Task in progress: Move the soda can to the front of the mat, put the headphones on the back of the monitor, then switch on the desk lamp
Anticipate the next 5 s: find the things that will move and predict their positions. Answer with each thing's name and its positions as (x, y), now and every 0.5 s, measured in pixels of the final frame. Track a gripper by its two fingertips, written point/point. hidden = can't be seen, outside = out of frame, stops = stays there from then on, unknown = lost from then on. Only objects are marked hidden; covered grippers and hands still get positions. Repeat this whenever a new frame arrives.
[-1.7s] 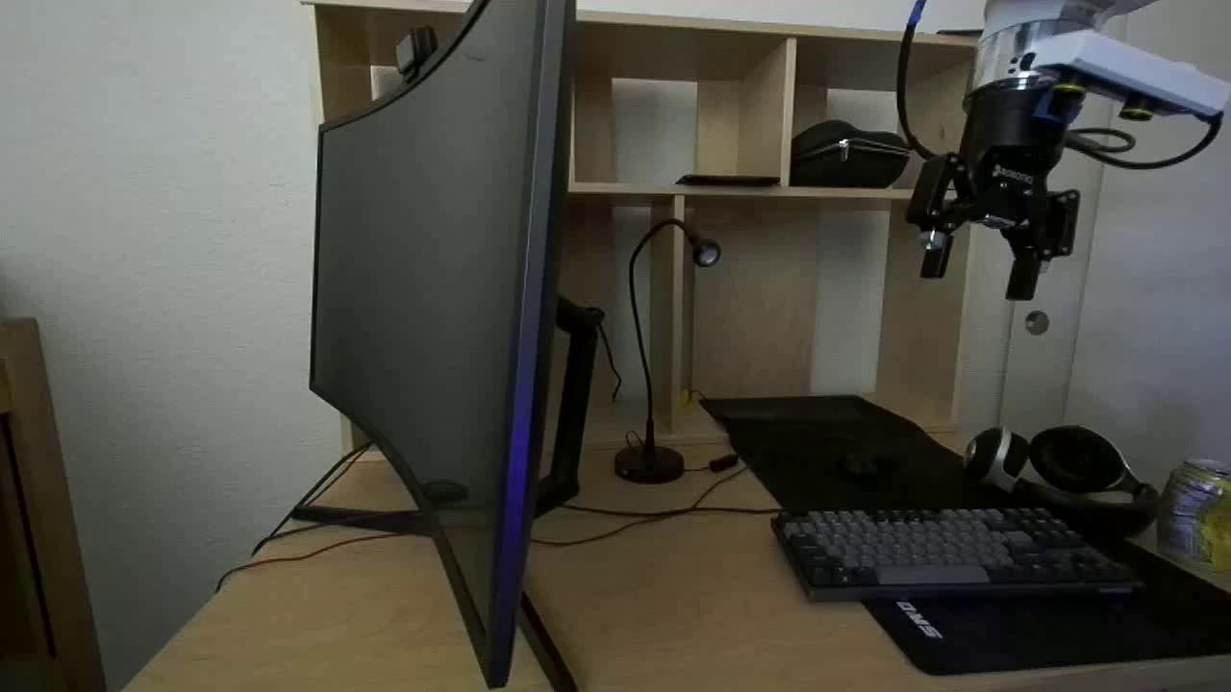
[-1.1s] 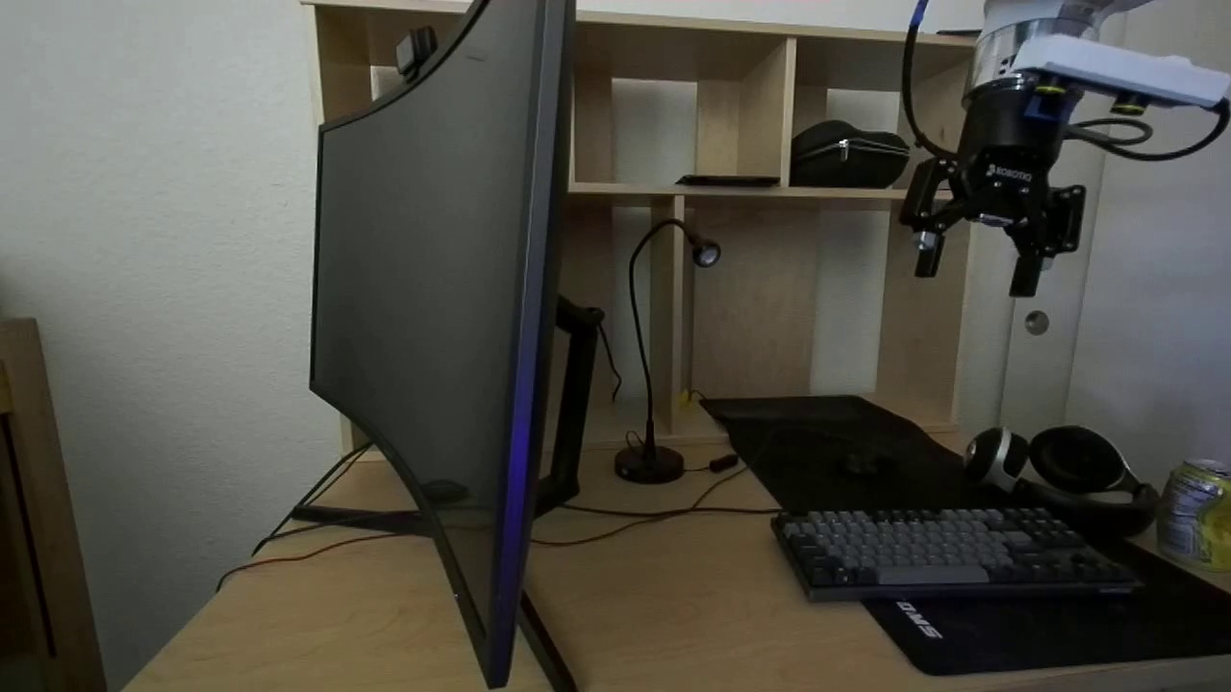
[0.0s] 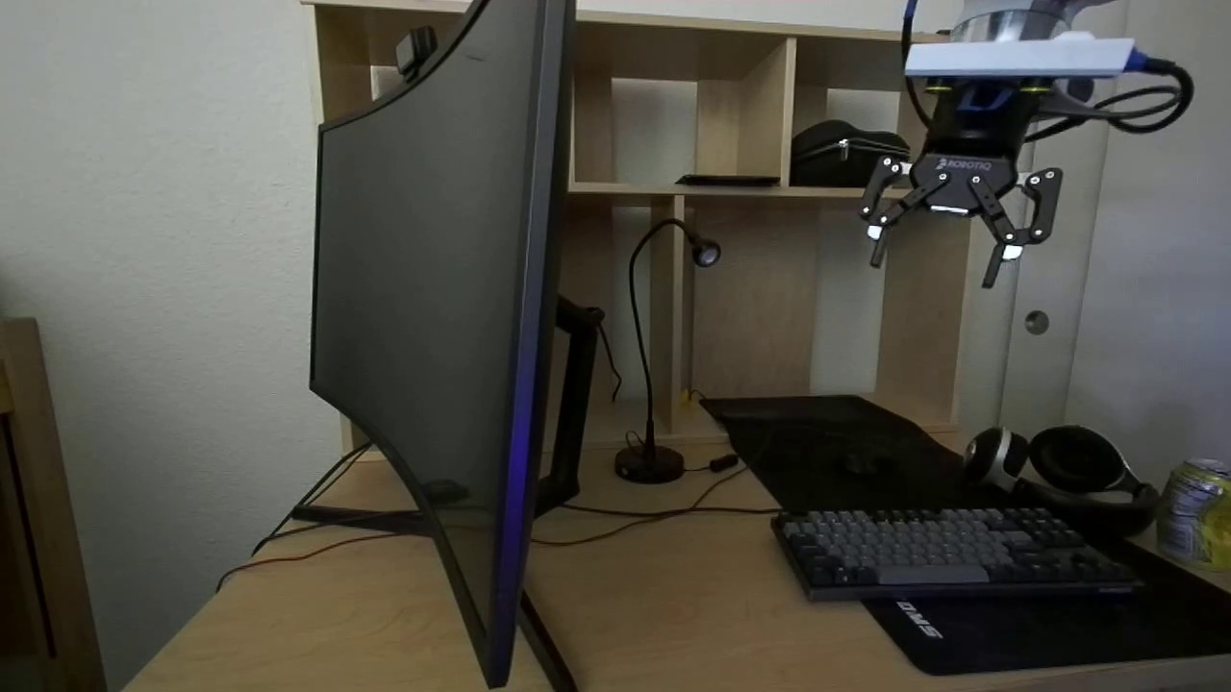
gripper: (981, 285)/(880, 267) (927, 276)/(848, 255) (858, 119)/(813, 110) (932, 209)/(892, 202) (1051, 304)/(1017, 299) (1077, 328)/(1058, 323) (1168, 363)/(1172, 362) (1189, 365)/(1197, 363) (1178, 365)/(1190, 364) (1178, 365)/(1190, 364) (1184, 373)/(1196, 371)

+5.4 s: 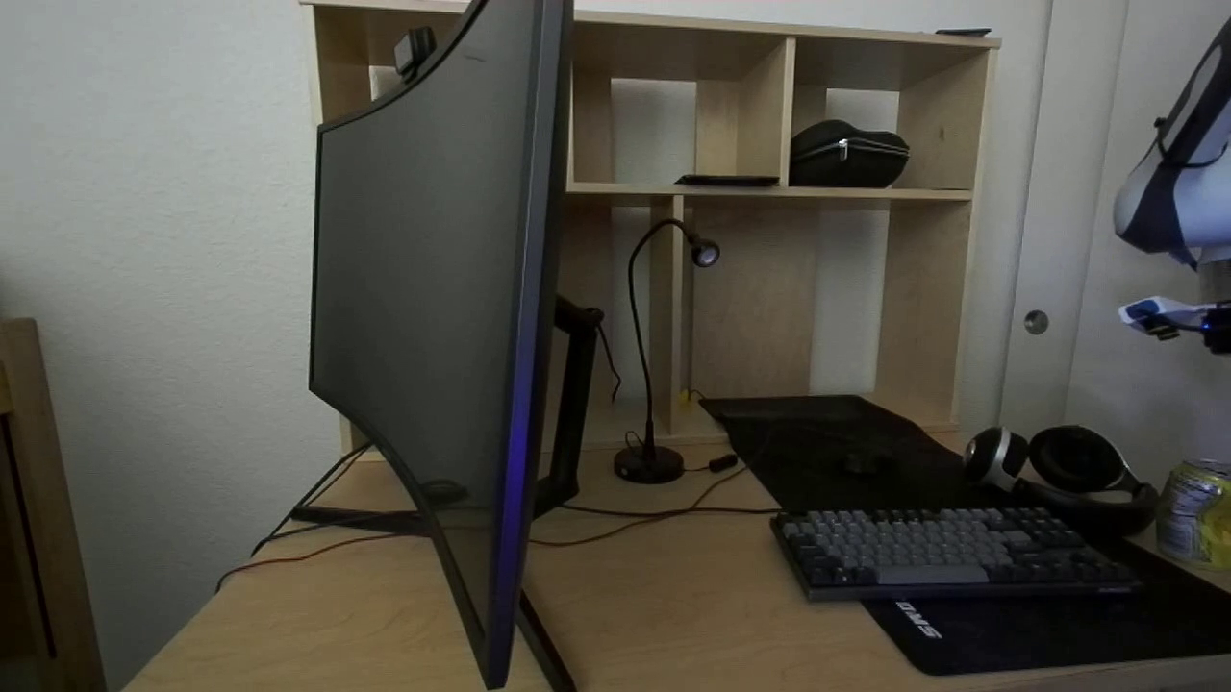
gripper: outside outside outside (1185, 441)/(1206, 435) (1194, 445)/(1215, 439) (1195, 446)/(1217, 441) (1200, 448)/(1220, 443) (1200, 448)/(1219, 443) (1209, 476)/(1229, 465) (1218, 497)/outside (1225, 500)/outside

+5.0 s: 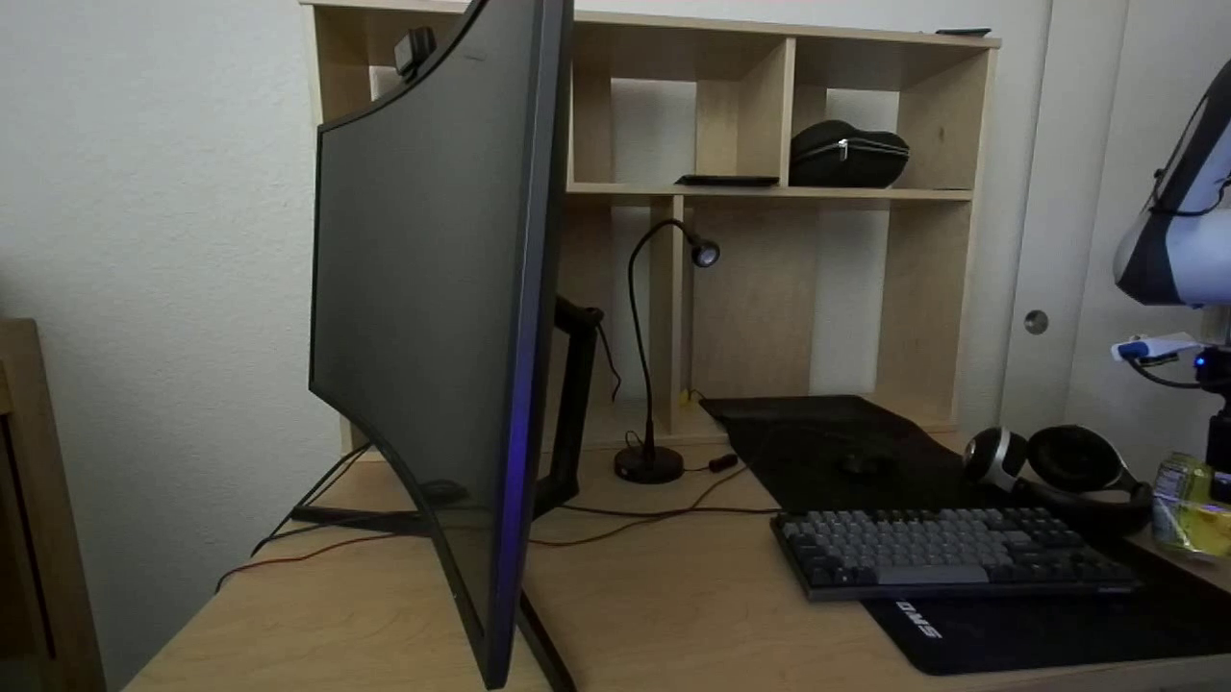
yellow soda can: (1194, 509) (1195, 512) (1196, 515) (1196, 515) (1196, 515) (1196, 515) (1194, 513) (1167, 480) (1126, 434) (1061, 393) (1023, 348)
black and silver headphones: (1062, 477) (1062, 477) (1062, 477) (1062, 477) (1062, 477) (1062, 477) (1062, 477) (1037, 467) stops
gripper: (1225, 500)/outside (1225, 492)/outside outside/(1216, 474) outside/(1207, 479) outside/(1204, 477) (1229, 506)/(1205, 486) (1229, 508)/(1203, 490) (1190, 484)/(1167, 465) (1165, 441)/(1146, 422) (1074, 371)/(1065, 350) (1044, 350)/(1034, 330)

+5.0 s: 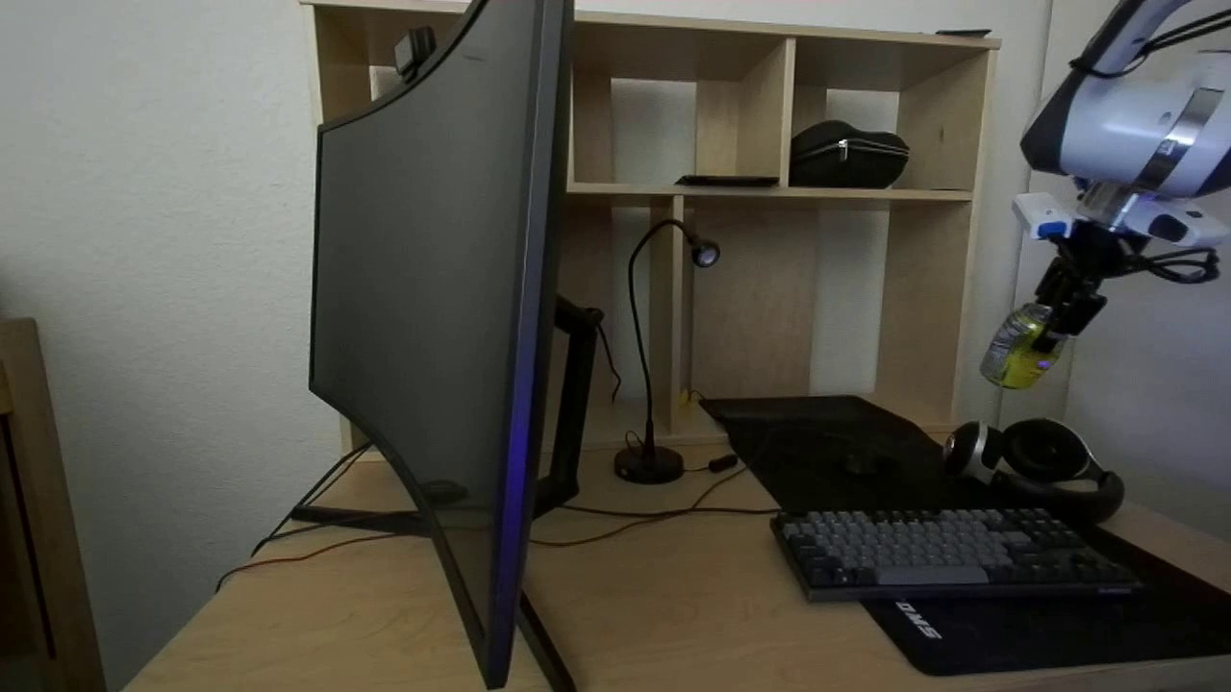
yellow soda can: (1023, 348) (931, 317) (932, 350) (929, 372) (912, 373) (900, 376) (885, 382) (871, 379) (860, 369) (859, 363) (859, 374)
gripper: (1044, 350)/(1034, 330) (932, 313)/(934, 300) (942, 358)/(946, 345) (928, 363)/(939, 354) (913, 370)/(926, 362) (893, 367)/(909, 358) (885, 382)/(903, 374) (868, 375)/(888, 368) (856, 374)/(878, 368) (850, 358)/(875, 353) (849, 358)/(874, 351)

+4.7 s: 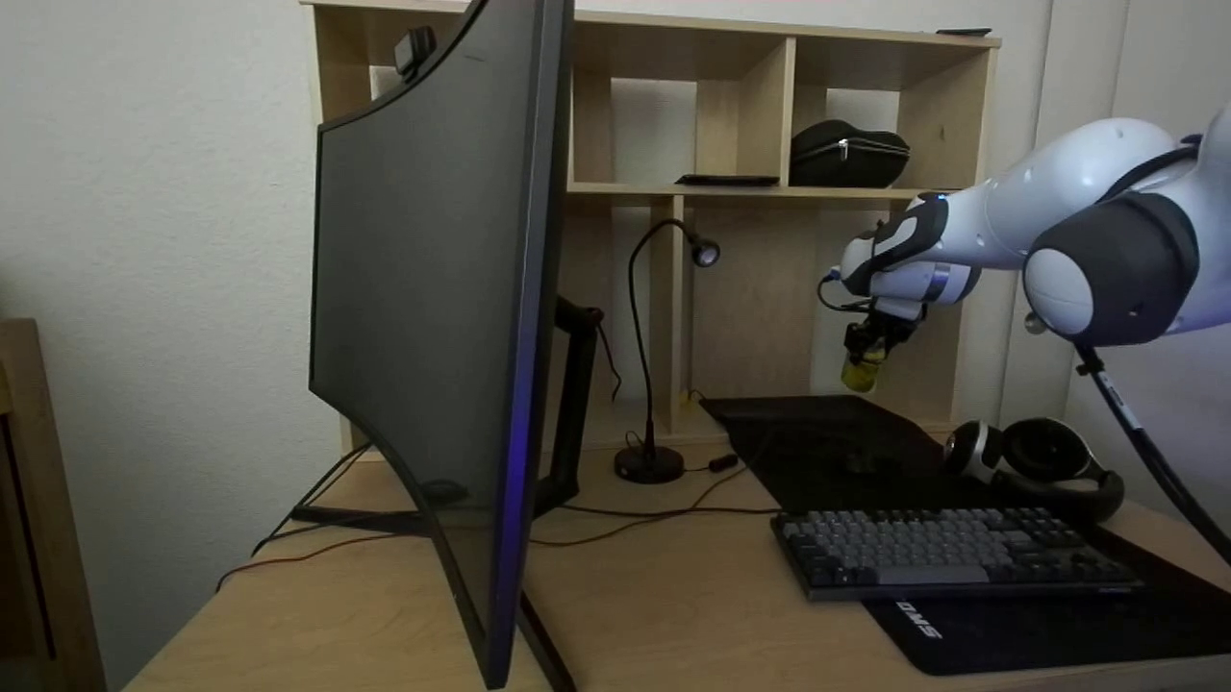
yellow soda can: (864, 363) (854, 384) (844, 385) stops
gripper: (855, 362)/(879, 356) (841, 352)/(872, 344) (858, 357)/(897, 347) (893, 345)/(933, 338) (943, 347)/(978, 341) (1008, 352)/(1020, 340) (1012, 329)/(1011, 315) (1047, 320)/(1020, 303) (1119, 352)/(1060, 339) (1131, 366)/(1066, 355) (1190, 423)/(1099, 411)

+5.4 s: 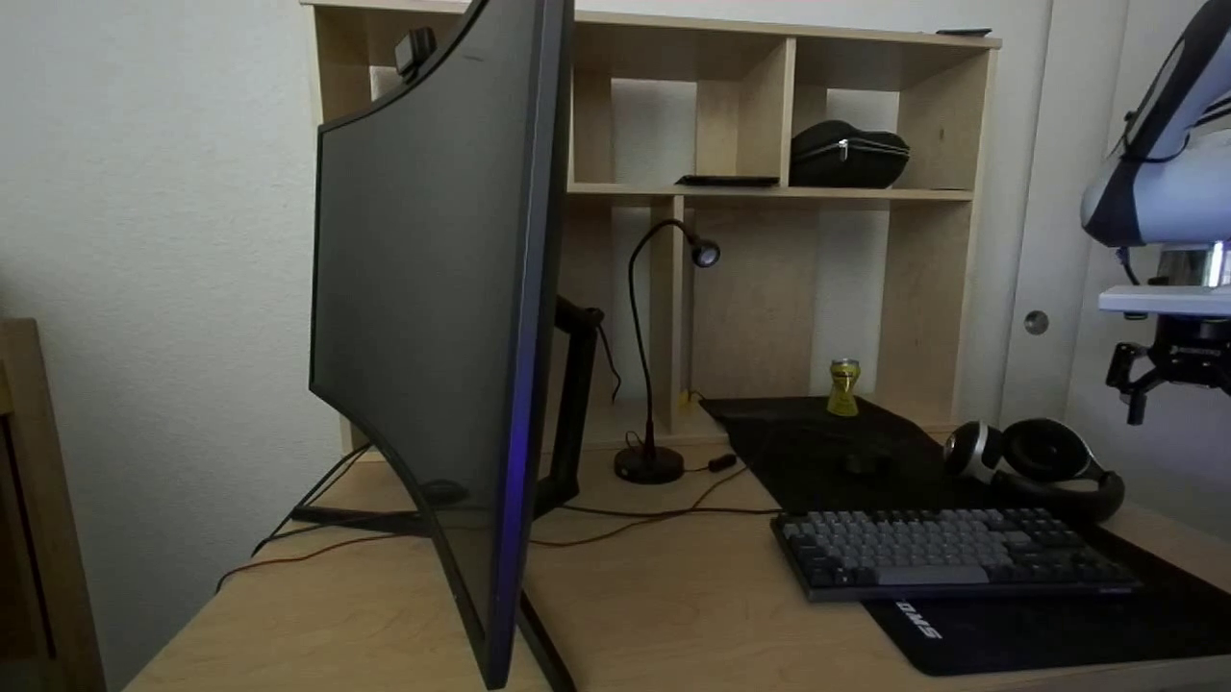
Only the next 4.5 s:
black and silver headphones: (1035, 467) (1035, 467) (1035, 467) (1035, 467) (1035, 467) (1035, 467) (1030, 467) (1026, 458) (1064, 382) (1089, 348)
gripper: outside/(1138, 424) (1179, 461)/(1095, 440) (1180, 473)/(1099, 452) (1140, 483)/(1068, 458) (1139, 484)/(1067, 460) (1099, 530)/(1038, 501) (1090, 525)/(1057, 508) (1090, 505)/(1078, 500) (1166, 409)/(1148, 407) (1218, 353)/(1196, 354)

